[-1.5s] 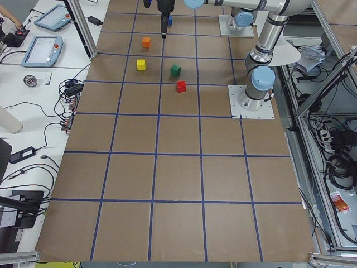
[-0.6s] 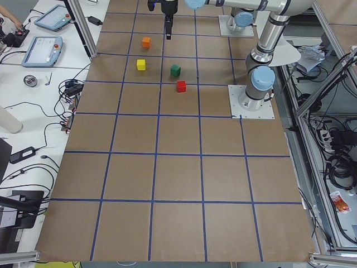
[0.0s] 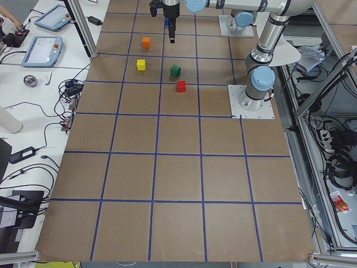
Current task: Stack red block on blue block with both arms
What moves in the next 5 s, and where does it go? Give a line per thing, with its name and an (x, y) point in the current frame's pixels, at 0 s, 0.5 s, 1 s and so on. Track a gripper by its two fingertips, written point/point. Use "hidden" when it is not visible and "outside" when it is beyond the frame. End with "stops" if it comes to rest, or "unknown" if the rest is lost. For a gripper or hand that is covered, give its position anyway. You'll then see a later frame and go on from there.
red block: (181, 87) (181, 87) (181, 87) (181, 87) (181, 86) (173, 79) (169, 68) (164, 57) (162, 51) stops
robot's left gripper: (173, 44)/(173, 34) (173, 61)/(174, 51) (178, 82)/(178, 71) (181, 91)/(181, 80) (183, 92)/(183, 84) (175, 84)/(176, 78) (165, 59)/(166, 53) (164, 54)/(165, 48) (163, 57)/(164, 51) (163, 57)/(165, 49) (158, 49)/(161, 40)

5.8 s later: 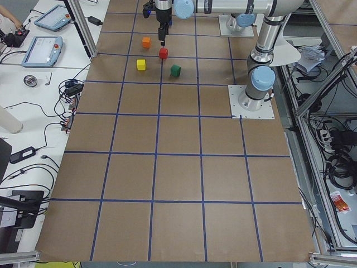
red block: (163, 53) (163, 53) (163, 53) (163, 53) (163, 53) (163, 53) (163, 51) (163, 48) (162, 43) (160, 21) hidden
robot's right gripper: (173, 7)/(176, 0) (168, 23)/(172, 16) (166, 38)/(170, 31) (165, 48)/(169, 40) (164, 53)/(168, 45) (165, 55)/(169, 48) (166, 57)/(170, 50) (167, 57)/(169, 52) (166, 49)/(168, 44) (164, 27)/(166, 22) (164, 13)/(165, 9)

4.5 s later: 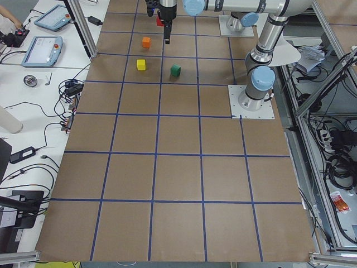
robot's right gripper: (164, 26)/(166, 22) (164, 13)/(165, 9) (168, 12)/(168, 9) (169, 13)/(170, 9) (170, 15)/(170, 12) (170, 17)/(171, 13) (171, 18)/(172, 14) (172, 17)/(172, 13) stops

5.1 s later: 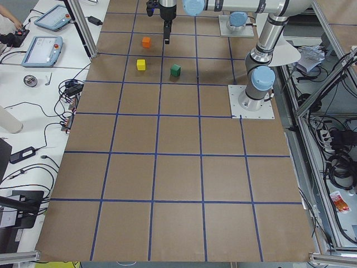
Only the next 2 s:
robot's right gripper: (171, 17)/(172, 11) (169, 9)/(169, 2) outside outside outside

